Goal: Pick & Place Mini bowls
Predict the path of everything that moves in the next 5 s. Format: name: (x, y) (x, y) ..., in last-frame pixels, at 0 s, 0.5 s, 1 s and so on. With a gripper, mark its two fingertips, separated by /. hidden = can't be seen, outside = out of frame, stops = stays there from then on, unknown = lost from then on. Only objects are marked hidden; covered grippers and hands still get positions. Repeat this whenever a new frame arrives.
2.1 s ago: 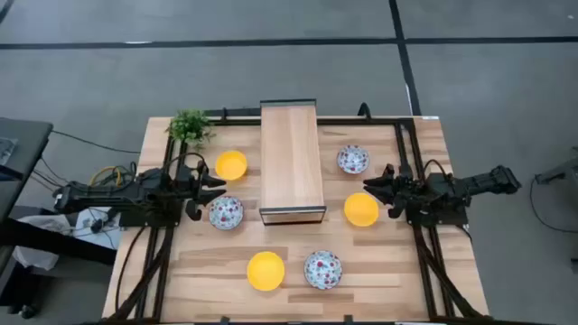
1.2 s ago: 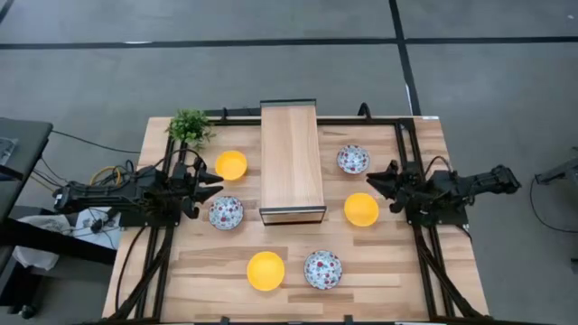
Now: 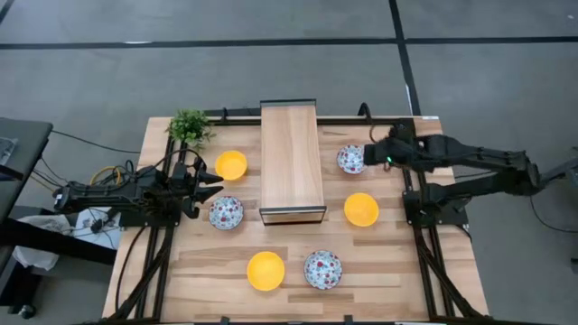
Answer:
robot's right gripper: (376, 151)/(382, 151) (367, 149)/(374, 149) (369, 154)/(376, 153) (363, 157)/(370, 156) (358, 154)/(364, 153) (357, 159)/(363, 158) (357, 158)/(363, 156) (355, 163)/(361, 162) (357, 162)/(360, 162) (360, 161)/(360, 161) (371, 149)/(371, 149)

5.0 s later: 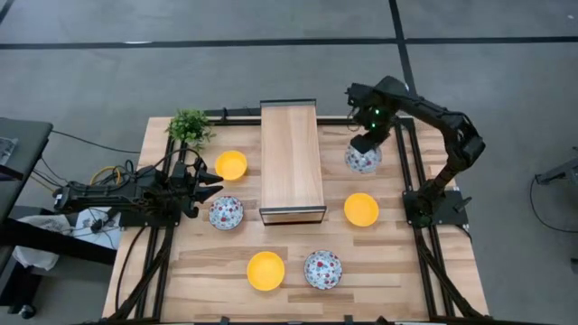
floral patterned bowl: (363, 157) (337, 160) (332, 190) (324, 203) (303, 194) (297, 190) (295, 187) (293, 185) stops
robot's right gripper: (371, 149)/(371, 149) (344, 154)/(344, 154) (341, 186)/(341, 186) (336, 198)/(336, 198) (311, 187)/(311, 187) (303, 172)/(303, 172) (306, 176)/(306, 176) (302, 177)/(302, 177) stops

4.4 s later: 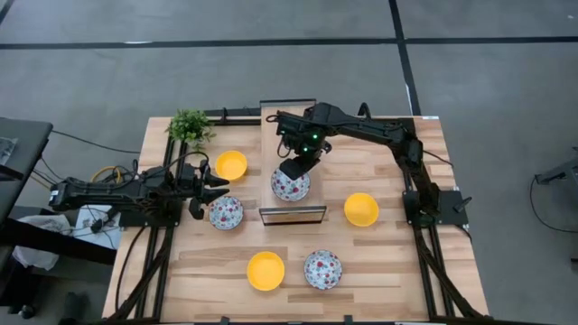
robot's left gripper: (231, 183)/(230, 190) (231, 183)/(230, 190) (231, 183)/(230, 190) (231, 183)/(230, 190) (231, 183)/(230, 190) (230, 182)/(228, 188) (230, 188)/(228, 194) (228, 184)/(226, 191) (225, 184)/(224, 191) (228, 183)/(228, 190) (214, 192)/(216, 197)
robot's right gripper: (301, 175)/(301, 174) (300, 176)/(301, 175) (299, 175)/(302, 173) (299, 171)/(302, 169) (297, 160)/(300, 158) (315, 138)/(317, 135) (330, 122)/(333, 118) (322, 146)/(324, 143) (342, 156)/(343, 153) (355, 158)/(355, 155) (365, 162)/(365, 158)

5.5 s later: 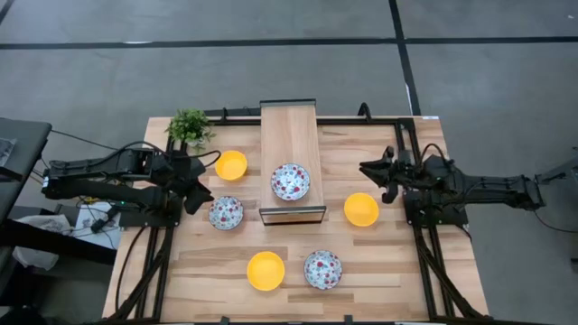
robot's left gripper: (212, 194)/(214, 199) (213, 193)/(215, 198) (209, 190)/(213, 194) (208, 195)/(214, 199) (206, 203)/(212, 205) (210, 208)/(216, 210) (211, 210)/(216, 212) (214, 212)/(215, 212) (218, 208)/(218, 208) (219, 210)/(219, 210) (226, 215)/(226, 215)

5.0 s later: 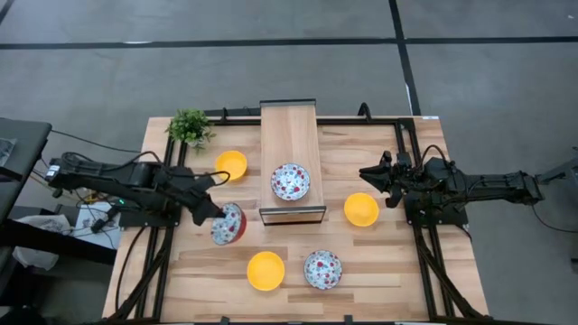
floral patterned bowl with red outside: (228, 224) (244, 188) (263, 173) (281, 159) (296, 149) (297, 153) (289, 165) (288, 175) stops
robot's left gripper: (226, 215)/(226, 215) (240, 175)/(240, 175) (262, 158)/(262, 158) (272, 144)/(272, 145) (290, 138)/(290, 138) (286, 147)/(286, 147) (277, 161)/(277, 161) (275, 170)/(276, 170) stops

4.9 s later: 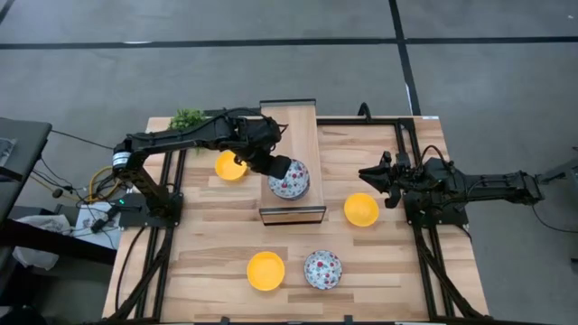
robot's left gripper: (275, 174)/(276, 174) (276, 173)/(276, 173) (277, 172)/(278, 173) (277, 173)/(278, 174) (277, 173)/(280, 174) (275, 169)/(280, 171) (270, 158)/(277, 160) (276, 165)/(282, 168) (277, 168)/(283, 171) (277, 170)/(283, 173) (287, 177)/(291, 181)

